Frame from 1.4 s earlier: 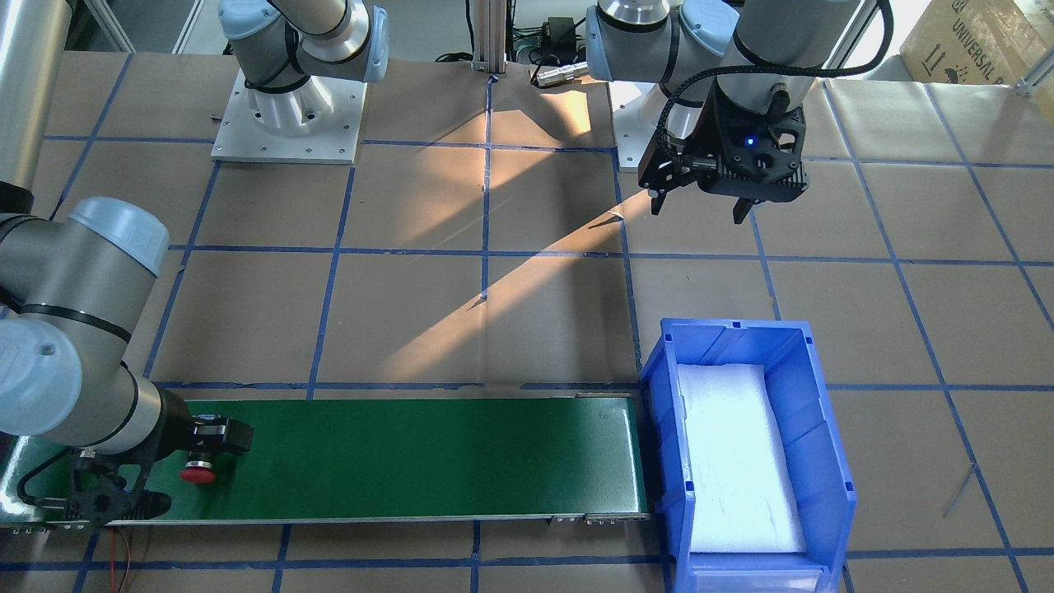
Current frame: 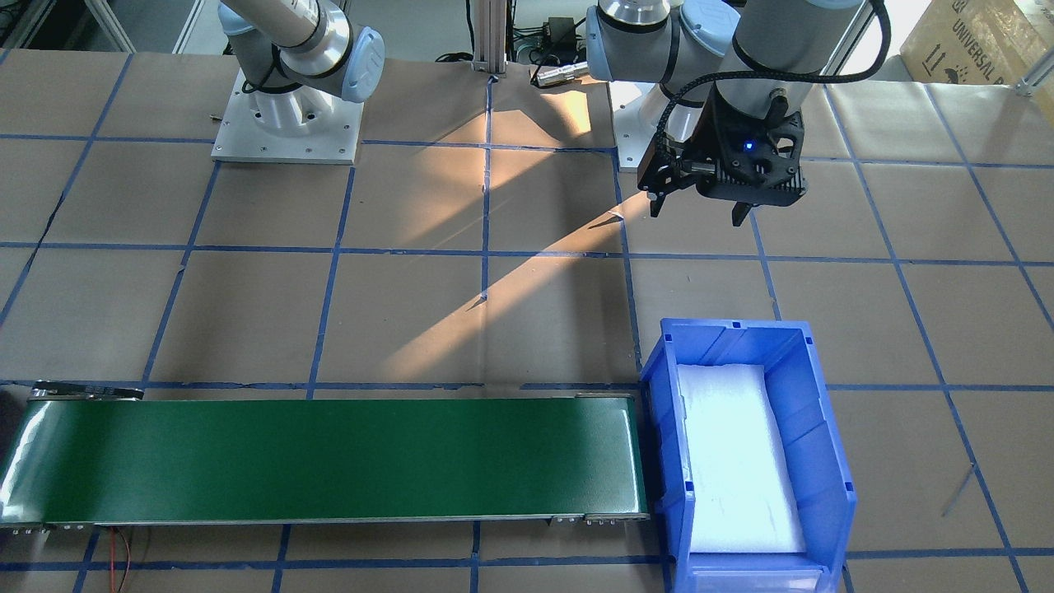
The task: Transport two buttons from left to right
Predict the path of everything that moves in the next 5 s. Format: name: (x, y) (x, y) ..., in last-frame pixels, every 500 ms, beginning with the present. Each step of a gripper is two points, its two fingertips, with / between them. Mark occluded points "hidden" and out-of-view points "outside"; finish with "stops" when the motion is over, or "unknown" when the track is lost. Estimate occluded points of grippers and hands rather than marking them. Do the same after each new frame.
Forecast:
robot's right gripper: outside outside outside outside outside outside outside (139, 275)/(48, 275) (227, 260)/(134, 265) (262, 264)/(174, 264) (263, 230)/(176, 225)

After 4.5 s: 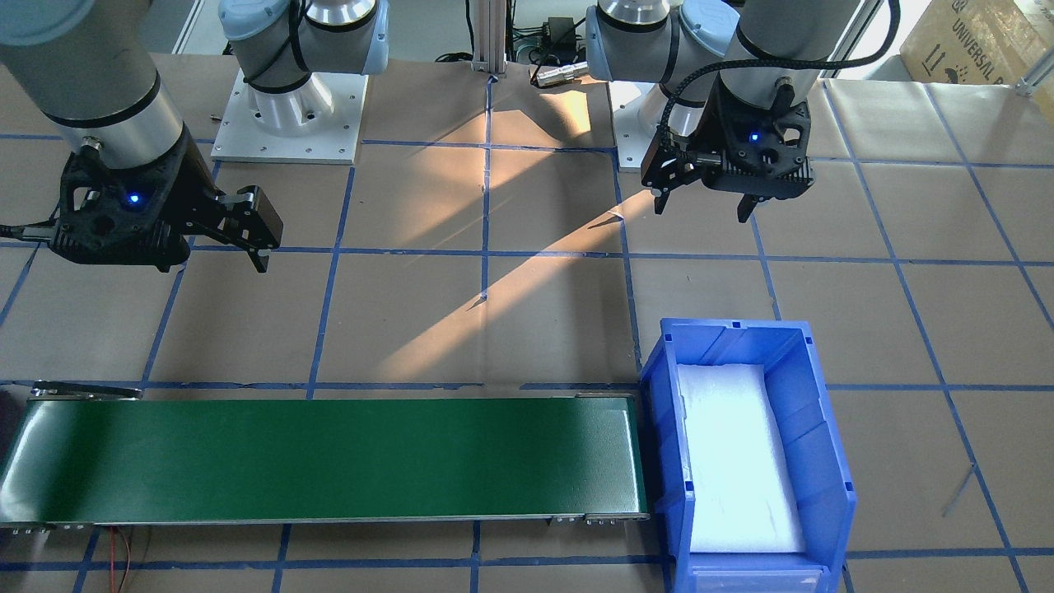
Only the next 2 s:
robot's right gripper: (261, 264)/(172, 264) (263, 234)/(175, 229) (268, 215)/(182, 210) stops

